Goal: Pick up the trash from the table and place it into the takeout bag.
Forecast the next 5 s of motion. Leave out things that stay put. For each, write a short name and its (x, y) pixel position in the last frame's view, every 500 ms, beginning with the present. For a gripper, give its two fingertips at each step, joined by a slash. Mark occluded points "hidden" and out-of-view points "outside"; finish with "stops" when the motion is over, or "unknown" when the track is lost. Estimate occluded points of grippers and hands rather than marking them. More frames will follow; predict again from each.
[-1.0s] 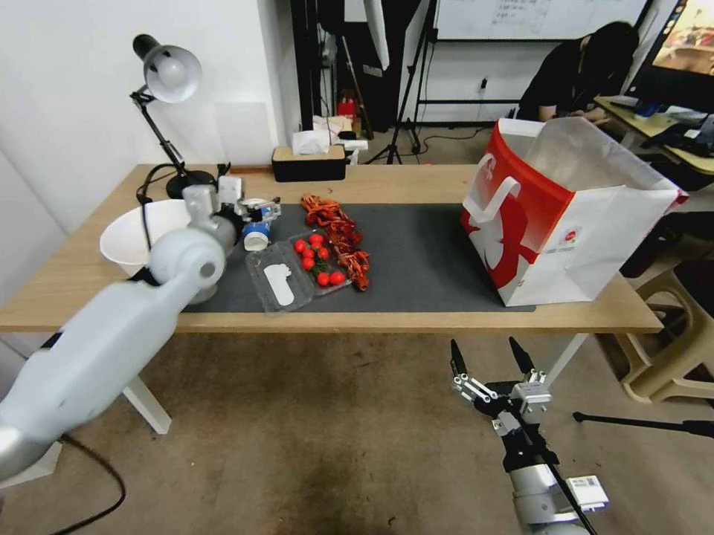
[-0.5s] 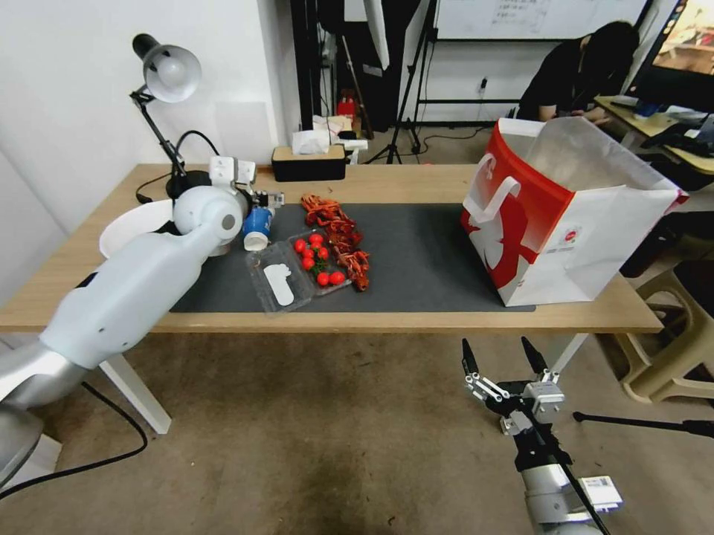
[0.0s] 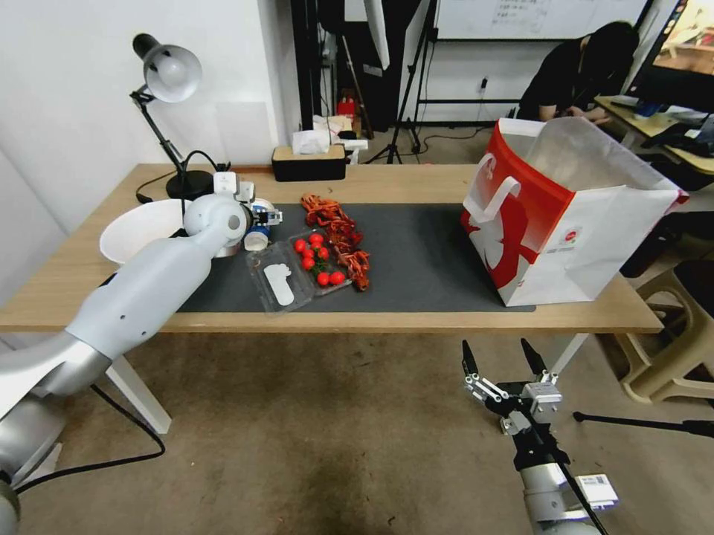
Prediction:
blue and white paper cup: (258, 225) (260, 223) (281, 192) (414, 115) (560, 101) hidden hidden hidden hidden hidden hidden
robot's left gripper: (236, 211)/(276, 211) (244, 222)/(274, 220) (270, 197)/(280, 197) (418, 110)/(419, 110) (598, 103)/(600, 103) (597, 126)/(608, 129) (543, 125)/(595, 142) (440, 126)/(496, 137) (304, 192)/(351, 198) (219, 263)/(267, 263) (202, 323)/(253, 322)
robot's right gripper: (524, 338)/(467, 339) (522, 339)/(466, 341) (521, 339)/(464, 341) (525, 338)/(467, 338) (534, 339)/(475, 338) (537, 339)/(478, 336) (531, 339)/(473, 337) (532, 337)/(473, 335) (526, 337)/(468, 335) (532, 333)/(473, 333) (541, 334)/(483, 334)

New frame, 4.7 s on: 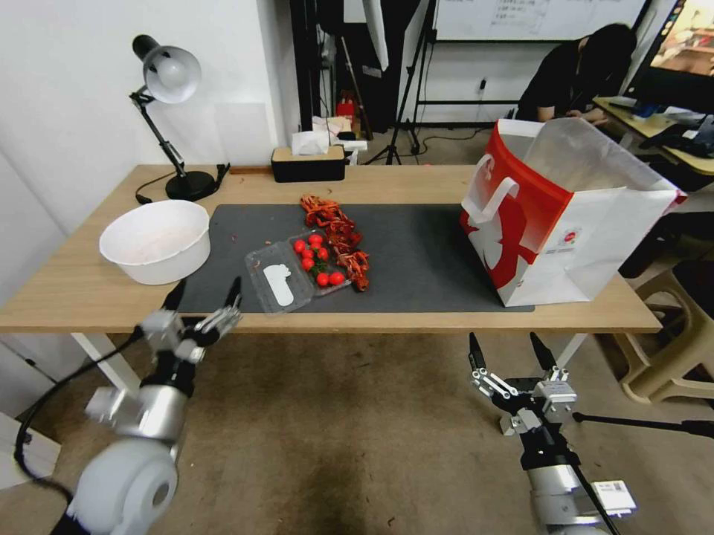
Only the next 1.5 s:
robot's left gripper: (182, 287)/(235, 284) (207, 326)/(257, 327) (195, 322)/(247, 323) (195, 322)/(247, 322)

